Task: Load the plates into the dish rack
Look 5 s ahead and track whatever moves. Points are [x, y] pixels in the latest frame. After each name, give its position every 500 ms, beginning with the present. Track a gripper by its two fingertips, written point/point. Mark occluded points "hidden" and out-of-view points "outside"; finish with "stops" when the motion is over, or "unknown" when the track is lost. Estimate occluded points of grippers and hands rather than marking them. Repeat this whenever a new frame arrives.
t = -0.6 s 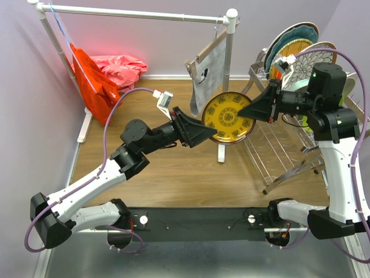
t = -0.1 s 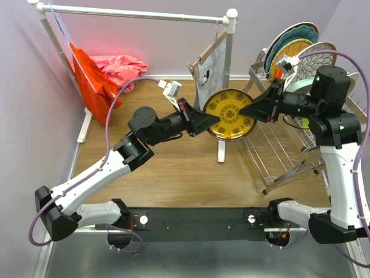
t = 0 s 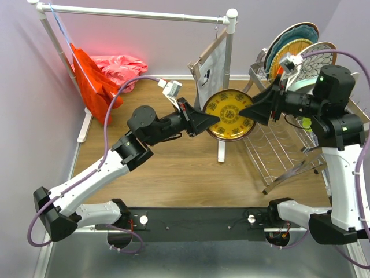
yellow patterned plate: [230, 115] [275, 107] [319, 100] [339, 95] [346, 102] [342, 102] [340, 106] [341, 109] [340, 112] [333, 116] [325, 116]
robot's left gripper: [219, 117]/[219, 117] [233, 99]/[233, 99] [304, 99]/[304, 99] [320, 95]/[320, 95] [326, 105]/[326, 105] [322, 105]/[322, 105] [319, 109]/[319, 109] [320, 110]/[320, 110] [321, 110]/[321, 110] [320, 108]/[322, 110] [316, 102]/[324, 111]
robot's right gripper: [240, 112]/[245, 103] [311, 51]/[351, 35] outside outside outside outside outside outside outside outside outside

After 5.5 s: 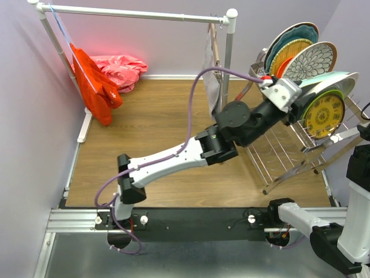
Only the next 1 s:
robot's left gripper: [302, 82]/[314, 92] [235, 89]/[256, 101] [168, 94]/[188, 96]
robot's right gripper: outside [313, 43]/[357, 28] [299, 57]/[334, 48]

